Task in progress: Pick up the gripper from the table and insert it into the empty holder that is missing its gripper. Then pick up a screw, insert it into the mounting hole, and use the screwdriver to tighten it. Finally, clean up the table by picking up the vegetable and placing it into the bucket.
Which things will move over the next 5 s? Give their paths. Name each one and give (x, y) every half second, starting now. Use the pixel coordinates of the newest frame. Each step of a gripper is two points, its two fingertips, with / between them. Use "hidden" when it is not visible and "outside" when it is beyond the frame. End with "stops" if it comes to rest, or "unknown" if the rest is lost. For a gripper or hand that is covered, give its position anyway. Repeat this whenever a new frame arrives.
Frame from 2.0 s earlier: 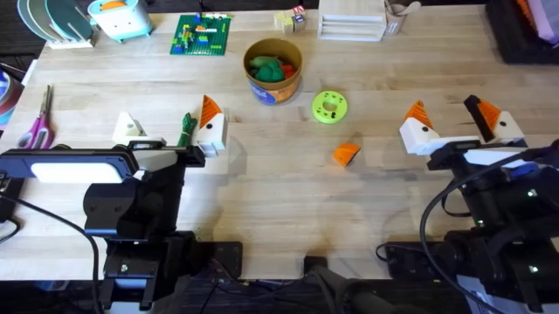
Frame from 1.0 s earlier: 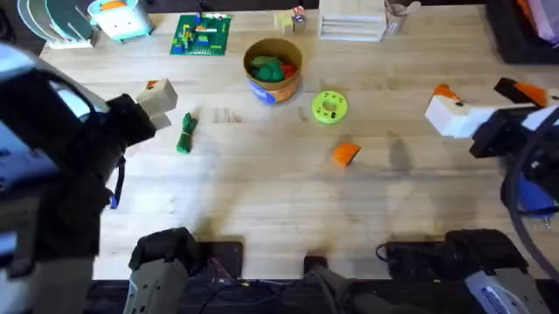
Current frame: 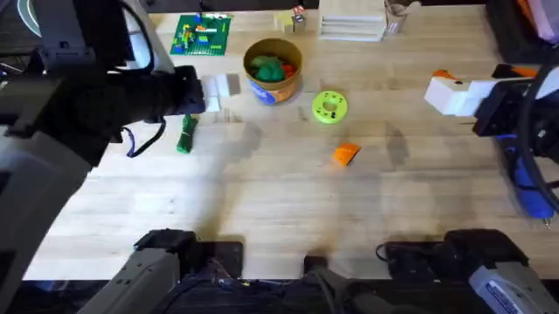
left gripper: (218, 103)/(234, 85) (273, 133)/(308, 95) (297, 138)/(339, 91) (273, 117)/(329, 103) (233, 103)/(310, 139) (234, 115)/(306, 151) (238, 120)/(307, 156) (240, 121)/(308, 159) (251, 125)/(316, 172) stops
right gripper: (438, 71)/(496, 68) (438, 71)/(496, 68) (438, 71)/(496, 68) (438, 71)/(496, 68) (438, 71)/(496, 68) (438, 71)/(496, 68) (438, 71)/(496, 68) (436, 72)/(494, 70) (413, 91)/(465, 83) (349, 139)/(383, 115) (339, 148)/(365, 133)

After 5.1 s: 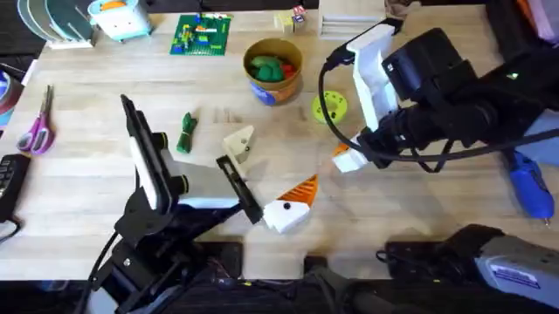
orange gripper finger piece: (346, 154) (346, 154) (347, 125) (340, 105) (302, 125) (279, 136) (266, 137) (254, 131) (242, 128) (244, 131) (245, 133)
left gripper: (252, 126)/(317, 174) (252, 126)/(317, 174) (252, 126)/(317, 174) (252, 126)/(317, 174) (252, 126)/(317, 174) (252, 126)/(317, 174) (248, 124)/(314, 168) (238, 120)/(307, 155) (228, 118)/(299, 148) (234, 119)/(304, 152) (234, 119)/(304, 152)
right gripper: (337, 150)/(362, 137) (340, 150)/(350, 144) (344, 119)/(352, 114) (342, 97)/(347, 95) (314, 114)/(319, 119) (294, 123)/(299, 130) (280, 123)/(286, 130) (266, 116)/(273, 124) (252, 113)/(258, 122) (249, 115)/(257, 124) (245, 120)/(253, 128)

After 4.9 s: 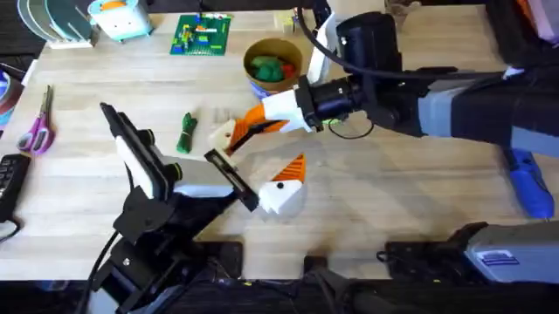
orange gripper finger piece: (245, 133) (245, 134) (252, 138) (259, 140) stops
left gripper: (234, 119)/(304, 152) (236, 120)/(305, 154) (244, 122)/(311, 162) (281, 130)/(314, 169) stops
right gripper: (245, 120)/(252, 128) (246, 120)/(254, 128) (245, 120)/(260, 132) (252, 115)/(266, 123) (286, 101)/(307, 104) (312, 111)/(332, 104) (324, 121)/(338, 110) (329, 118)/(335, 113) (330, 110)/(335, 106) (311, 91)/(316, 87) (269, 97)/(274, 94)

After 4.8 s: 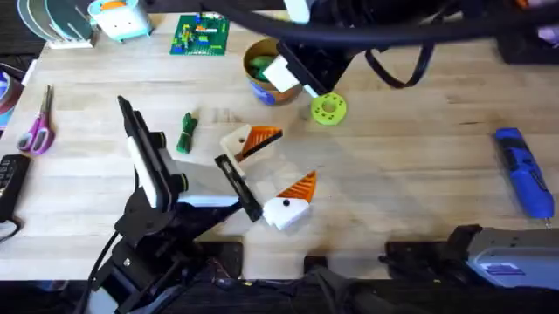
orange gripper finger piece: (259, 140) (259, 140) (259, 140) (259, 140) (259, 140) (259, 140) (259, 140) (268, 150) (275, 157) stops
small black screw: hidden hidden hidden hidden hidden hidden (242, 140) (250, 152) (256, 160) stops
left gripper: (282, 131)/(315, 170) (282, 131)/(315, 170) (282, 131)/(315, 170) (282, 131)/(315, 170) (282, 131)/(315, 170) (282, 131)/(315, 170) (282, 131)/(315, 170) (291, 142)/(305, 159) (296, 148)/(298, 151) stops
right gripper: (278, 85)/(282, 82) (256, 116)/(261, 112) (239, 140)/(244, 136) (240, 140)/(244, 137) (240, 141)/(244, 137) (246, 139)/(252, 132) (277, 129)/(290, 104) (318, 141)/(345, 101) (339, 160)/(371, 116) (392, 141)/(414, 123) (480, 102)/(489, 108)

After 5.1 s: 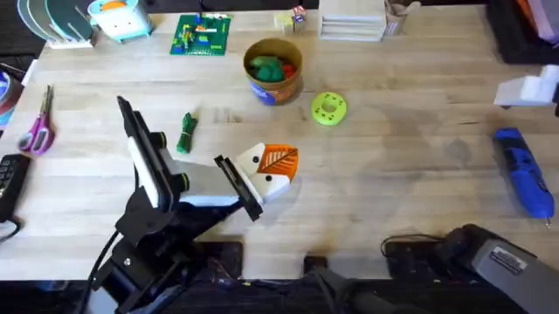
blue electric screwdriver: (525, 174) (525, 174) (525, 174) (525, 174) (525, 174) (524, 174) (523, 174) (517, 173) (521, 157) (517, 90) (436, 41)
right gripper: (498, 94)/(504, 105) (499, 130)/(518, 129) (495, 153)/(526, 146) (484, 160)/(528, 151) (483, 160)/(527, 151) (487, 157)/(525, 150) (491, 155)/(523, 148) (493, 151)/(522, 146) (499, 135)/(528, 130) (506, 68)/(533, 65) (429, 26)/(454, 24)

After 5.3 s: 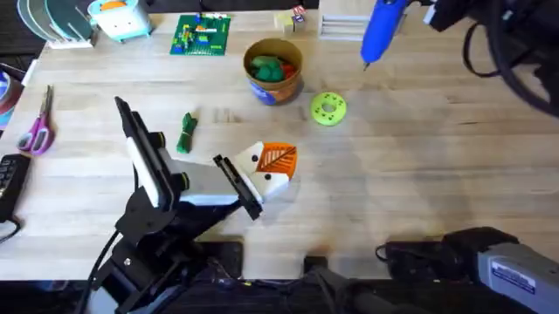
blue electric screwdriver: (388, 12) (296, 34) (270, 53) (243, 73) (234, 78) (234, 80) (243, 70) (260, 50) (276, 31) hidden hidden
right gripper: (383, 0)/(406, 0) (285, 0)/(306, 0) (253, 31)/(277, 11) (221, 63)/(247, 22) (211, 73)/(238, 25) (211, 75)/(237, 28) (220, 59)/(245, 23) (236, 30)/(260, 11) (253, 0)/(275, 0) (371, 35)/(384, 24) (358, 59)/(362, 43)

